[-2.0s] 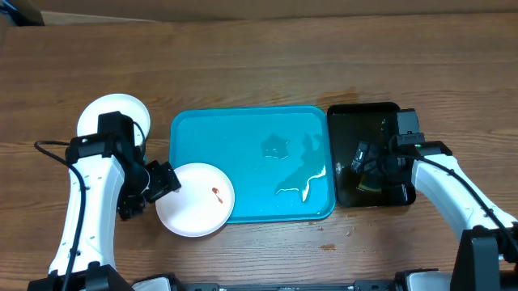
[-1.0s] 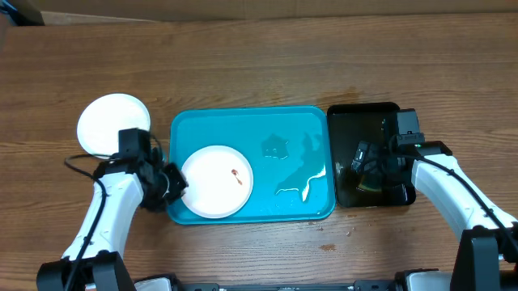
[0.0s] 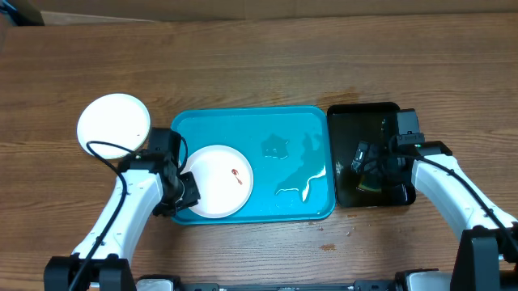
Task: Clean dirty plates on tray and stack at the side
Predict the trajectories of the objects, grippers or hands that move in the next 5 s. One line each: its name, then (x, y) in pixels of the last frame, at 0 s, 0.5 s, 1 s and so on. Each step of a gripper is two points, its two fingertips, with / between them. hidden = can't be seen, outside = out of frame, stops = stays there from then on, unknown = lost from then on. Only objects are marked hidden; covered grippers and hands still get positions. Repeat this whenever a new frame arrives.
white plate with sauce stain: (217, 182) (217, 182) (217, 182) (224, 176) (231, 169) (237, 164) stops
robot's left gripper: (180, 207)/(192, 202) (201, 188)/(209, 184) (180, 201)/(195, 194) (199, 197)/(210, 191) (197, 176)/(212, 168) (192, 171)/(211, 165) (196, 173)/(216, 167) (195, 174)/(216, 167) (196, 178)/(216, 172) (199, 174)/(213, 170) (201, 174)/(212, 171)
robot's right gripper: (358, 163)/(395, 172) (358, 163)/(395, 172) (358, 163)/(395, 172) (358, 163)/(395, 172) (358, 163)/(395, 172) (358, 163)/(395, 172) (361, 164)/(397, 175) (368, 169)/(390, 176) (370, 192)/(380, 196) (367, 168)/(394, 175) (373, 168)/(388, 172)

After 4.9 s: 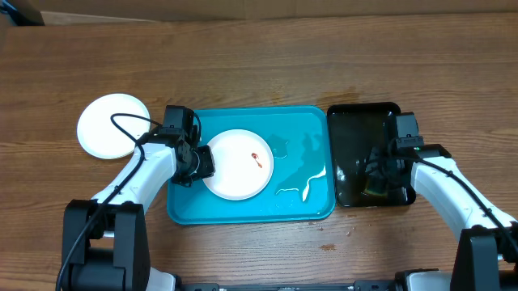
white plate with sauce stain: (237, 164) (237, 164) (238, 164) (239, 164) (243, 163) (248, 163) (251, 163) (253, 165) stops
green and yellow sponge: (376, 179) (376, 179) (377, 175) (377, 172) (378, 162) (379, 158) (351, 156) (305, 155) (266, 154) (265, 160) (258, 162)
robot's left gripper: (201, 173)/(212, 170) (202, 175)/(208, 173) (197, 176)/(208, 173) (205, 172)/(205, 172) (209, 172)/(209, 172) (210, 170)/(210, 170) (222, 174)/(222, 174) stops
robot's right gripper: (374, 169)/(388, 172) (378, 173)/(381, 174) (371, 179)/(394, 185) (380, 184)/(380, 184) (383, 163)/(383, 163) (380, 159)/(380, 159) (347, 129)/(347, 129) (286, 144)/(286, 143) (280, 149)/(280, 149) (279, 157)/(279, 157) (259, 177)/(259, 177)

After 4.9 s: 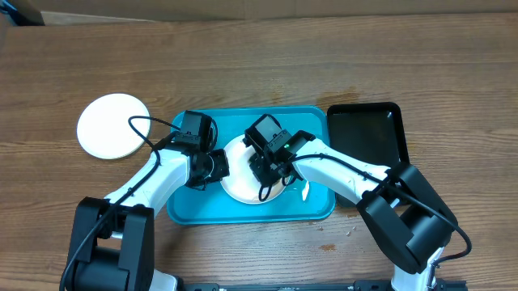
white plate with sauce stain: (254, 168) (256, 168) (252, 169) (219, 145) (224, 135) (229, 124) (196, 119) (108, 122) (109, 124) (113, 125) (113, 125)
green and yellow sponge: (261, 167) (249, 141) (357, 150) (366, 168) stops
robot's left gripper: (221, 174)/(222, 174) (221, 174)/(222, 174) (217, 176)/(217, 176) (183, 151)/(183, 151) (195, 125)/(195, 125) (205, 112)/(205, 112) (162, 117)/(163, 117) (61, 152)/(61, 152) (69, 153)/(78, 138) (97, 129)/(115, 103) (155, 114)/(182, 99)
robot's right gripper: (264, 175)/(264, 175) (251, 139)/(251, 139) (360, 150)/(360, 150) (362, 166)/(377, 169) (362, 154)/(400, 162) (365, 145)/(403, 155) stops

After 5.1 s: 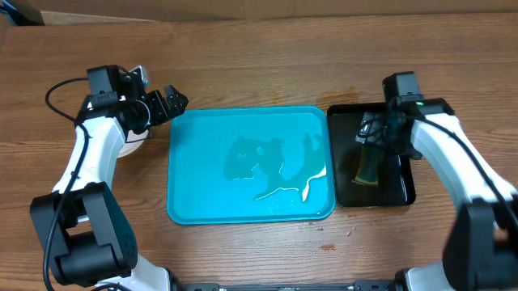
robot's left gripper: (158, 114)/(186, 100) (158, 114)/(187, 100) (158, 114)/(186, 100) (158, 114)/(186, 100) (158, 114)/(186, 100) (158, 114)/(186, 100) (158, 114)/(186, 100) (157, 114)/(186, 100) (122, 80)/(163, 73) (118, 140)/(167, 137) (134, 165)/(187, 177)
robot's right gripper: (367, 138)/(405, 148) (430, 118)/(480, 135) outside (447, 151)/(489, 158) (407, 153)/(445, 160) (398, 158)/(434, 167) stops

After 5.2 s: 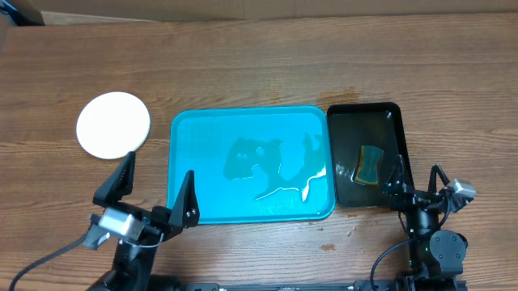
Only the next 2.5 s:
robot's left gripper: (134, 152)/(188, 169) (115, 158)/(168, 165) (138, 158)/(183, 161) (154, 172)/(194, 171) stops

